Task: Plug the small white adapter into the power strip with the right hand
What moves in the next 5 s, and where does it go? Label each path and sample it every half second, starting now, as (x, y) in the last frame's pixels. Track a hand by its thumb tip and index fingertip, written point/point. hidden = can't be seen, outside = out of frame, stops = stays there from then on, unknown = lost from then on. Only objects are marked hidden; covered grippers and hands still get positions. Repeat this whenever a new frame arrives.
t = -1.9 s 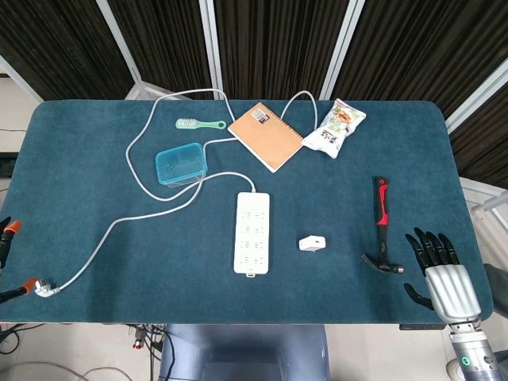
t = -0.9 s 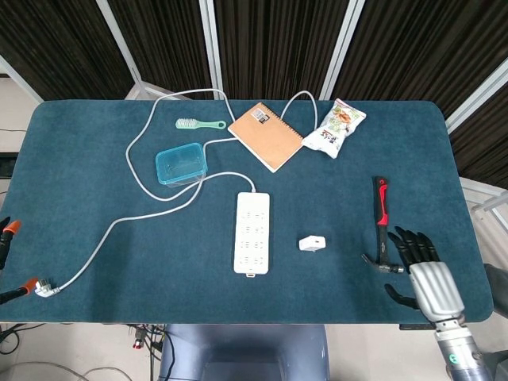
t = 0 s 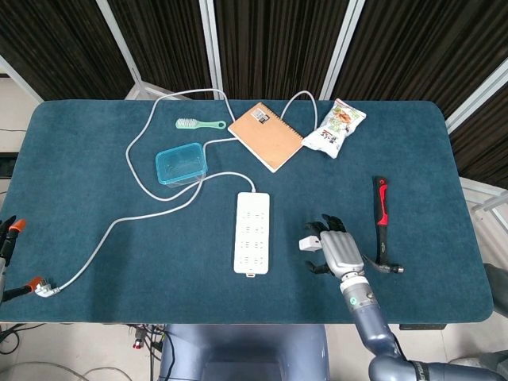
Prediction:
small white adapter: (312, 243) (312, 243) (312, 243) (312, 243) (305, 241) (287, 233) (265, 228) (267, 229) (268, 230) (264, 231) (262, 230)
right robot hand: (306, 263)/(306, 227) (308, 256)/(308, 230) (312, 252)/(312, 233) (313, 251)/(314, 235) (308, 248)/(308, 233) (290, 240)/(289, 224) (269, 235)/(267, 219) (271, 235)/(268, 220) (272, 236)/(269, 221) (268, 237)/(266, 222) (266, 236)/(264, 221)

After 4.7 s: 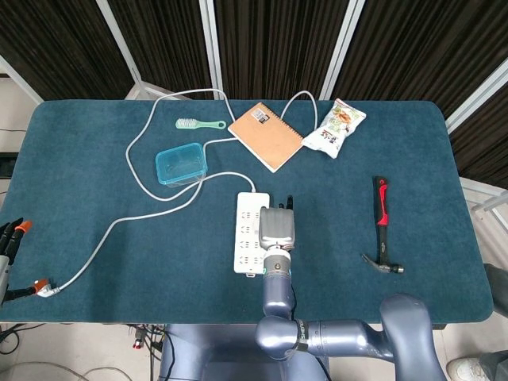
small white adapter: (263, 231) (262, 229) (261, 228) (263, 228) (264, 230) (262, 230) (256, 230) (253, 230) (252, 230) (252, 230) hidden
white power strip: (252, 233) (252, 233) (252, 233) (252, 233) (252, 234) (250, 234) (245, 235) stops
right robot hand: (267, 237)/(264, 222) (266, 236)/(263, 221) (265, 234)/(263, 219) (267, 234)/(264, 219) (268, 237)/(265, 221) (266, 237)/(264, 222) (260, 238)/(259, 222) (258, 238)/(254, 211) (260, 236)/(254, 202) (247, 226)/(248, 219) (225, 214)/(237, 236)

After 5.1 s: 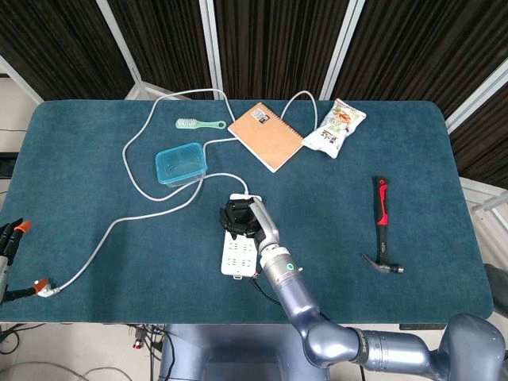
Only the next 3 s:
right robot hand: (221, 211)/(235, 237) (237, 210)/(244, 238) (240, 210)/(245, 237) (237, 206)/(240, 234) (235, 206)/(237, 233) (232, 207)/(234, 234) (231, 208)/(233, 235)

